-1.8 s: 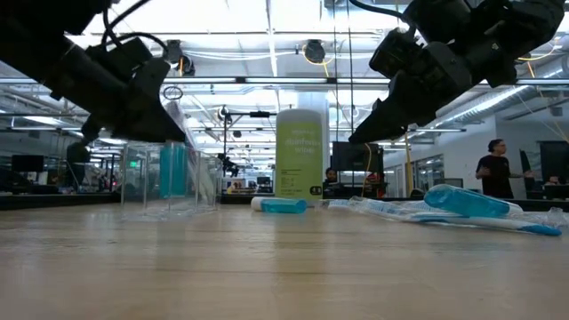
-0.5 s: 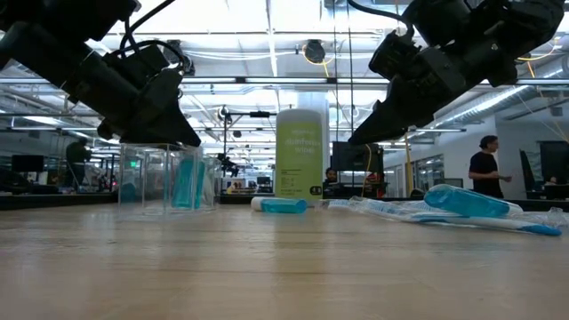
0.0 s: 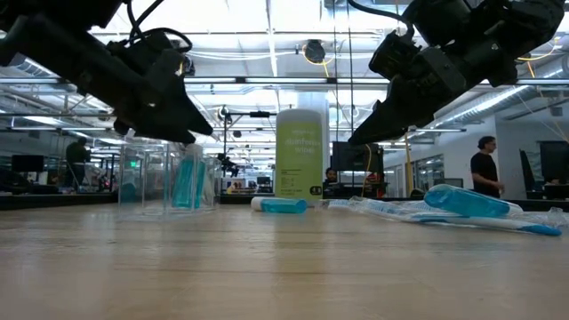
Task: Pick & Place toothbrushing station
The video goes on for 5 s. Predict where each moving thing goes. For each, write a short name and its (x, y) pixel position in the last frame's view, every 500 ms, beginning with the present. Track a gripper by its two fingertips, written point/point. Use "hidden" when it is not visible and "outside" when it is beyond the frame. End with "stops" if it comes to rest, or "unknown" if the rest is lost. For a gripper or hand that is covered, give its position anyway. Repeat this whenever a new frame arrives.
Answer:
blue mouthwash bottle: (471, 202) (471, 202) (441, 160) (412, 117) (369, 38) (362, 2) (359, 3) (351, 10) (334, 32) (311, 64) (288, 96)
robot's left gripper: (196, 140)/(212, 131) (213, 118)/(224, 107) (217, 115)/(229, 103) (218, 116)/(230, 103) (238, 69)/(247, 49) (314, 38)/(323, 18) (363, 27)/(378, 5) (367, 30)/(373, 22) (295, 81)/(299, 79) (271, 118)/(273, 117) (255, 127)/(256, 129)
robot's right gripper: (355, 135)/(350, 141) (426, 153)/(407, 160) (471, 209)/(436, 204) (434, 190)/(422, 189) (347, 5)/(341, 14) outside outside outside (354, 17)/(347, 33) (331, 91)/(329, 106) (316, 66)/(313, 95)

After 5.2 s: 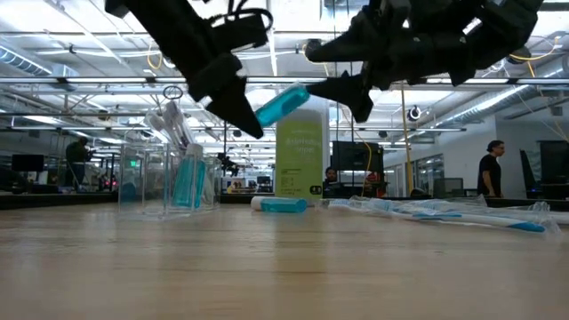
blue mouthwash bottle: (278, 108) (286, 117) (289, 114) (289, 106) (298, 65) (313, 0) hidden hidden hidden (208, 46) (185, 82)
robot's left gripper: (260, 134)/(262, 137) (267, 139)/(269, 142) (270, 136)/(272, 139) (269, 112)/(275, 113) (253, 22)/(262, 14) outside outside outside outside outside (167, 75)/(170, 68)
robot's right gripper: (308, 59)/(305, 88) (298, 94)/(301, 118) (298, 94)/(299, 106) (301, 96)/(301, 104) (312, 41)/(310, 48) outside outside outside outside (343, 13)/(334, 29) (370, 33)/(360, 49)

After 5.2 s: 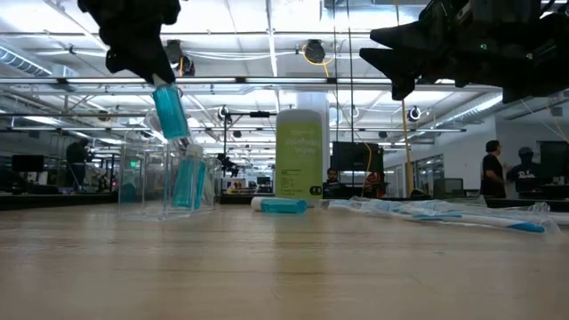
blue mouthwash bottle: (170, 107) (170, 138) (168, 166) (177, 178) stops
blue mouthwash bottle: (279, 205) (279, 205) (279, 205) (279, 205) (279, 205) (279, 205) (278, 205) (271, 205) (266, 205) (265, 198) (280, 106)
robot's left gripper: (171, 89)/(174, 84) (175, 120)/(177, 117) (175, 146)/(177, 145) (185, 157)/(188, 156) (183, 152)/(189, 149) (225, 73)/(233, 59) (240, 45)/(249, 31) (246, 57)/(256, 45) stops
robot's right gripper: (369, 36)/(359, 52) (368, 40)/(359, 55) (368, 43)/(359, 58) (368, 45)/(359, 60) (367, 54)/(358, 68) (335, 134)/(337, 138) (287, 191)/(295, 190) (287, 207)/(294, 205) (280, 214)/(285, 212) (280, 205)/(283, 204) (295, 108)/(295, 116)

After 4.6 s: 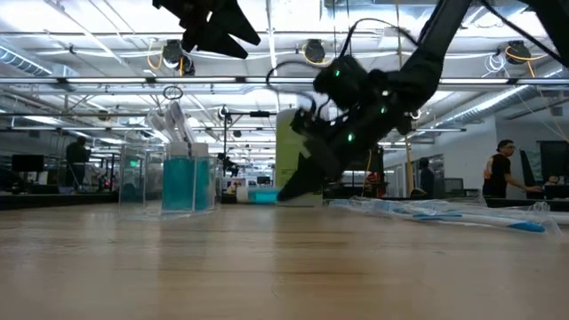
blue mouthwash bottle: (265, 196) (289, 94) (325, 44) (326, 36) (326, 35) (325, 38) (324, 36) (315, 30) (307, 23) (276, 50) (240, 85)
robot's left gripper: (248, 57)/(259, 45) (249, 57)/(260, 44) (293, 38)/(302, 15) (304, 30)/(313, 8) (307, 30)/(315, 7) (317, 34)/(324, 11) (311, 32)/(317, 9) (311, 29)/(316, 12) (304, 18)/(306, 10) (219, 32)/(221, 25) (189, 80)/(194, 76)
robot's right gripper: (278, 193)/(282, 194) (308, 90)/(306, 99) (335, 47)/(330, 59) (337, 42)/(331, 54) (337, 42)/(330, 54) (336, 45)/(330, 57) (336, 44)/(330, 56) (337, 43)/(330, 56) (336, 42)/(329, 57) (339, 51)/(331, 68) (339, 54)/(331, 71)

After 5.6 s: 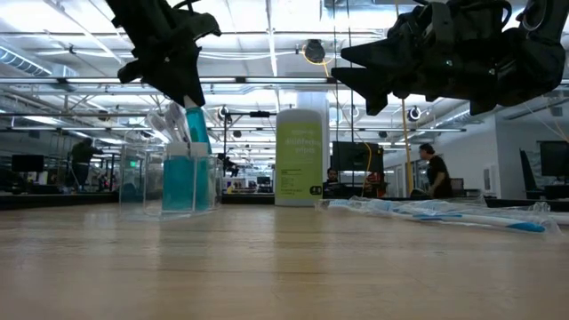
blue mouthwash bottle: (198, 177) (188, 177) (177, 178) stops
blue mouthwash bottle: (197, 127) (192, 129) (187, 132) (188, 154) (189, 176) stops
wrapped blue and white toothbrush: (431, 206) (431, 206) (431, 206) (431, 206) (431, 206) (431, 206) (431, 206) (431, 206) (431, 206) (431, 206) (401, 177)
wrapped grey and white toothbrush: (188, 154) (196, 147) (204, 140) (204, 141) (204, 142) (202, 142) (185, 146) stops
robot's left gripper: (193, 111)/(200, 108) (191, 112)/(197, 109) (186, 115)/(192, 112) (188, 133)/(195, 131) (189, 149)/(204, 147) (201, 116)/(217, 107) (181, 109)/(195, 108) (195, 13)/(205, 4) (186, 37)/(194, 27) (208, 49)/(209, 36) (212, 35)/(212, 19)
robot's right gripper: (339, 55)/(331, 72) (339, 55)/(331, 72) (339, 55)/(331, 72) (339, 55)/(331, 72) (339, 55)/(331, 72) (339, 57)/(331, 74) (339, 58)/(331, 74) (357, 139)/(354, 143) (432, 202)/(428, 198) (447, 213)/(444, 211) (410, 191)/(410, 191)

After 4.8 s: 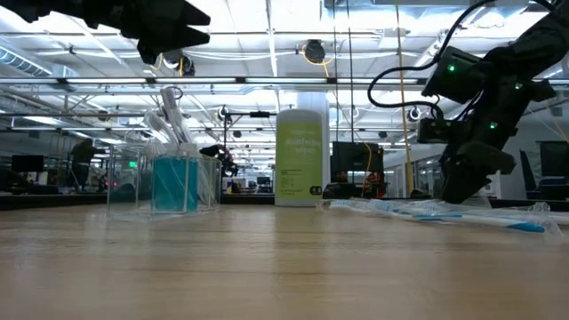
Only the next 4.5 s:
wrapped blue and white toothbrush: (431, 206) (359, 124) (339, 57) (339, 43) (338, 43) (286, 28) (196, 53) (161, 82) (161, 102) (161, 117)
robot's left gripper: (211, 38)/(211, 22) (215, 42)/(217, 25) (267, 10)/outside (320, 9)/outside (322, 15)/(326, 3) outside (193, 3)/(193, 3) (143, 14)/(143, 14) (153, 43)/(153, 43) (163, 68)/(163, 68)
robot's right gripper: (437, 209)/(437, 209) (357, 105)/(357, 105) (345, 66)/(344, 67) (344, 59)/(343, 60) (344, 60)/(343, 61) (347, 71)/(344, 78) (358, 74)/(353, 84) stops

